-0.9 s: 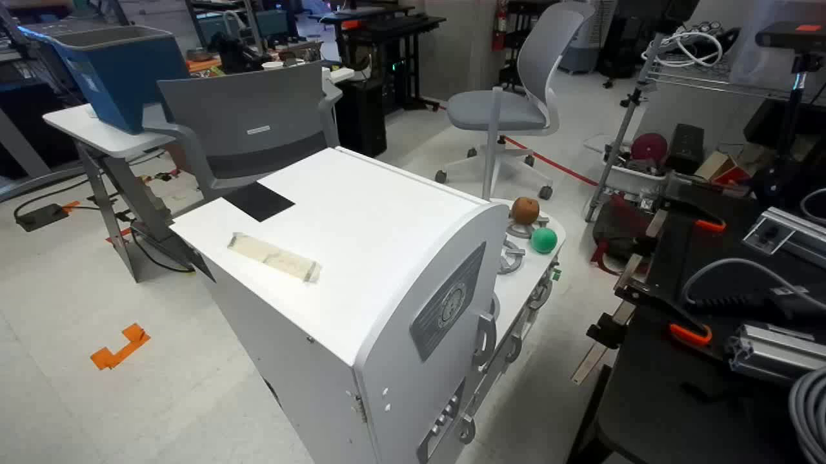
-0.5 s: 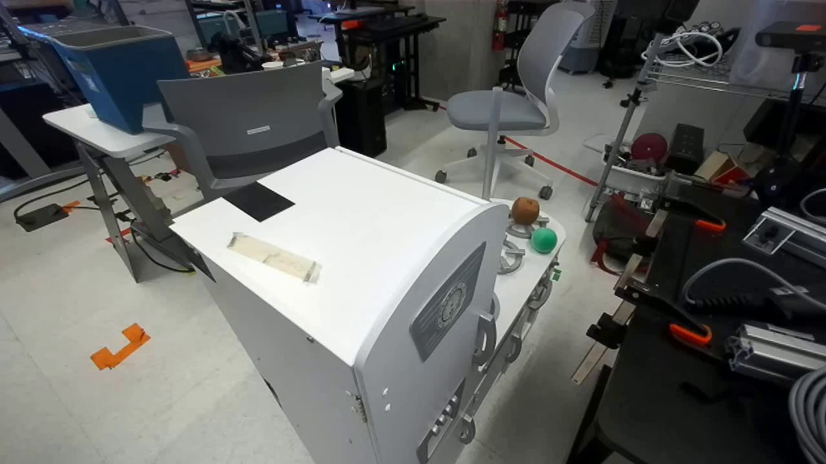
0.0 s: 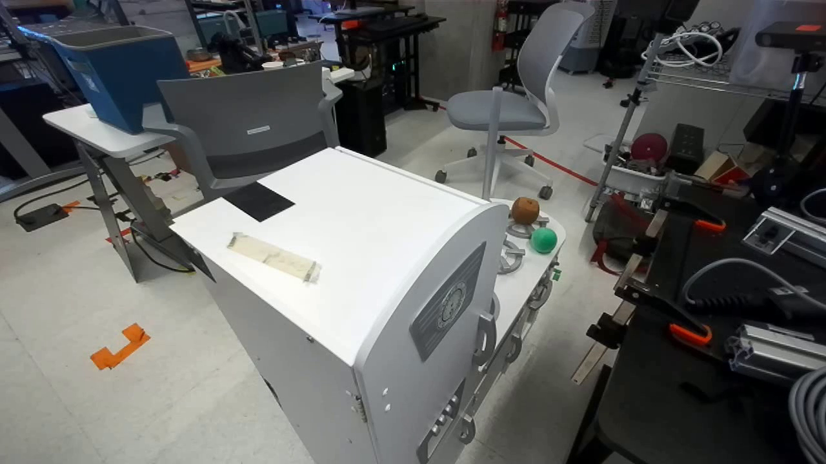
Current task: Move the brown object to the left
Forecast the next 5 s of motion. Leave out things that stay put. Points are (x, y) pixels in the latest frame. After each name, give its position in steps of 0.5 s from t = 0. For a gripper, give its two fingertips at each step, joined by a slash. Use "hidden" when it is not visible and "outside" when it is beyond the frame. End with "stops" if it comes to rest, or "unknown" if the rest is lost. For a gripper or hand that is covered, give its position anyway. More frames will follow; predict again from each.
gripper: (663, 33)/(676, 21) (648, 35)/(653, 28) (599, 71)/(587, 77) (565, 123)/(549, 133) (550, 155)/(530, 167) (549, 180)/(525, 193) (544, 191)/(520, 204) (551, 188)/(525, 203) (546, 193)/(521, 209) (524, 203)/(496, 213) (532, 199)/(503, 208)

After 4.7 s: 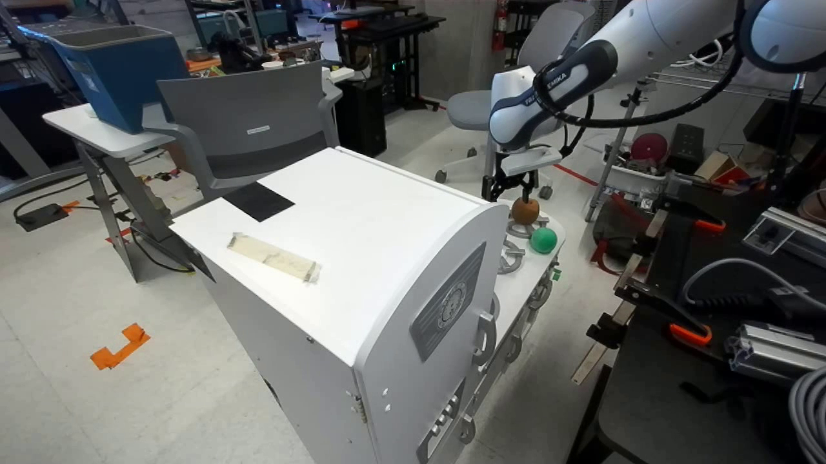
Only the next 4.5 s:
brown ball: (525, 210) (525, 210) (520, 208) (506, 202) (492, 196) hidden hidden hidden (498, 244) (499, 245)
gripper: (525, 201)/(497, 210) (539, 199)/(510, 207) (541, 203)/(518, 209) (529, 206)/(522, 208) (494, 208)/(492, 208) (481, 233)/(479, 233) (488, 240)/(486, 240) (491, 240)/(489, 241) (510, 241)/(499, 245) (513, 234)/(485, 245)

